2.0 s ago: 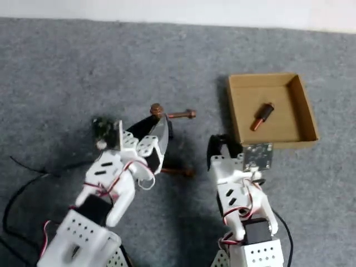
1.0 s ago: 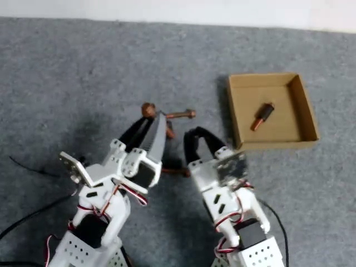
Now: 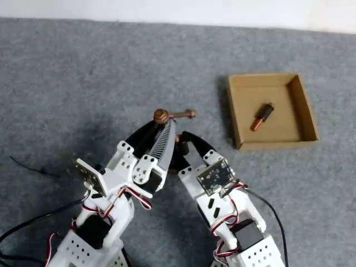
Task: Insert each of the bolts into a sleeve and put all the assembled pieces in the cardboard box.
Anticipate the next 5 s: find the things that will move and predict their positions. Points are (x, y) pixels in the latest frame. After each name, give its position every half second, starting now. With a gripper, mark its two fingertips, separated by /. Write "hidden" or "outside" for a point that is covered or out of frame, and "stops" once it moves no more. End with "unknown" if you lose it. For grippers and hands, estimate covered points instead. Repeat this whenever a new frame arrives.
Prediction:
copper bolt: (169, 127) (169, 127) (175, 133) (170, 129) (169, 129) (167, 128) (171, 133) (172, 133) (171, 132) (171, 132) (175, 137)
black sleeve: (181, 147) (177, 150) (179, 150) (178, 149) (180, 148) (180, 146) (178, 142) (177, 141) stops
left gripper: (161, 120)/(172, 120) (161, 120)/(172, 120) (166, 125)/(179, 125) (160, 121)/(173, 121) (160, 121)/(172, 121) (158, 121)/(170, 120) (163, 124)/(175, 124) (164, 124)/(177, 125) (162, 123)/(175, 123) (163, 124)/(175, 124) (165, 130)/(180, 131)

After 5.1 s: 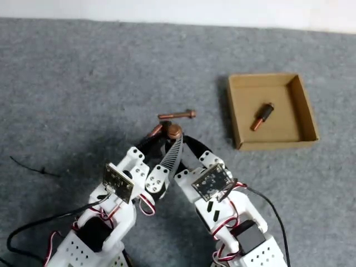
copper bolt: (176, 139) (177, 144) (183, 143) (190, 140) (211, 128) (246, 94) hidden hidden hidden (243, 100) (243, 100)
black sleeve: (176, 141) (177, 146) (183, 145) (190, 143) (212, 130) (245, 96) hidden hidden hidden (244, 98) (244, 98)
left gripper: (165, 132)/(182, 133) (165, 132)/(192, 140) (156, 123)/(174, 128) (146, 114)/(154, 116) (141, 110)/(145, 110) (140, 110)/(144, 111) (141, 110)/(145, 111) (141, 110)/(145, 111) (141, 110)/(145, 111) (131, 107)/(135, 108) (120, 104)/(124, 105)
right gripper: (169, 143)/(182, 136) (171, 142)/(184, 134) (176, 140)/(190, 132) (182, 138)/(196, 131) (203, 124)/(218, 119) (236, 89)/(251, 89) (248, 82)/(261, 84) (243, 95)/(256, 97) (234, 95)/(251, 98) (200, 115)/(218, 112) (163, 137)/(179, 128)

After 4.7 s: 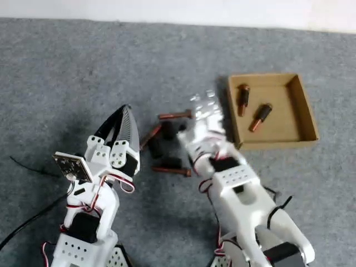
black sleeve: (167, 130) hidden hidden hidden hidden hidden hidden hidden (200, 136) (201, 136) hidden
left gripper: (124, 105)/(128, 106) (117, 103)/(122, 105) (98, 103)/(103, 104) (79, 102)/(83, 103) (63, 102)/(68, 102) stops
right gripper: (181, 127)/(199, 121) (151, 144)/(166, 133) (154, 139)/(170, 130) (157, 135)/(174, 126) (161, 132)/(177, 124) (163, 131)/(177, 125) (165, 131)/(177, 126) (171, 131)/(182, 127) (195, 135)/(207, 132) (196, 135)/(208, 132) (197, 133)/(209, 130)

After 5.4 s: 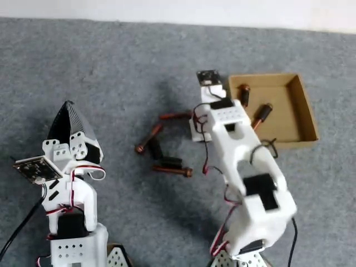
copper bolt: (177, 115) (177, 115) (177, 115) (177, 115) hidden hidden hidden hidden (172, 100) stops
black sleeve: hidden (214, 118) (218, 128) (221, 134) (221, 134) stops
left gripper: (66, 101)/(71, 102) (93, 103)/(98, 104) (129, 113)/(135, 115) (158, 121)/(167, 126) (170, 121)/(181, 129) (172, 114)/(180, 124) (172, 106)/(178, 118) (168, 101)/(172, 110) (166, 98)/(170, 106) (168, 97)/(172, 108) (169, 98)/(174, 109)
right gripper: (199, 129)/(211, 126) (210, 122)/(222, 118) (212, 131)/(224, 128) (213, 135)/(226, 133) (214, 135)/(227, 133) stops

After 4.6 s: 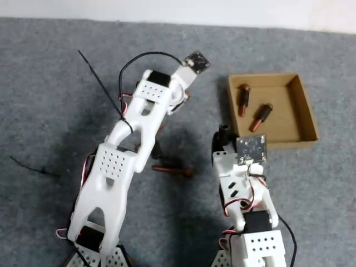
copper bolt: (173, 101) (173, 101) hidden hidden (169, 67) (151, 69) hidden (105, 117) (106, 105) (135, 110) (146, 113)
black sleeve: (224, 134) (224, 134) (224, 133) (224, 133) (224, 133) (224, 132) (218, 133) (205, 136) (187, 138) (173, 135) (168, 136)
left gripper: (168, 97)/(173, 108) (169, 98)/(174, 109) (171, 100)/(174, 107) (167, 90)/(170, 96) (162, 69)/(166, 75) (142, 70)/(147, 76) (96, 106)/(103, 109) (99, 118)/(108, 118) (105, 108)/(116, 106) (133, 113)/(144, 111) (143, 114)/(153, 112)
right gripper: (216, 134)/(230, 132) (216, 134)/(230, 132) (216, 133)/(230, 131) (216, 132)/(230, 131) (216, 133)/(229, 132) (216, 132)/(229, 130) (210, 133)/(224, 130) (198, 136)/(211, 132) (180, 139)/(192, 132) (166, 137)/(178, 129) (160, 138)/(172, 129)

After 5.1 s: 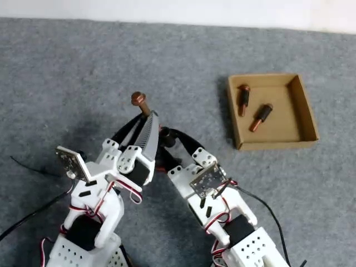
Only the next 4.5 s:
copper bolt: (147, 113) (156, 117) (158, 121) (163, 127) (172, 138) (176, 136) (202, 126) (240, 117) (259, 113) (254, 112)
black sleeve: (167, 137) (169, 137) (169, 138) (170, 138) (172, 137) (175, 135) (202, 125) (240, 116) (261, 111) (256, 108)
left gripper: (144, 113)/(154, 111) (152, 118)/(162, 116) (154, 121)/(165, 120) (155, 126)/(169, 125) (146, 132)/(177, 132) (132, 133)/(163, 126) (110, 127)/(132, 123) (105, 127)/(109, 127) stops
right gripper: (159, 139)/(171, 130) (161, 139)/(172, 130) (162, 139)/(174, 130) (163, 139)/(176, 130) (165, 138)/(177, 129) (168, 136)/(180, 127) (194, 124)/(207, 118) (232, 113)/(246, 114) (255, 111)/(270, 115) (258, 114)/(276, 118)

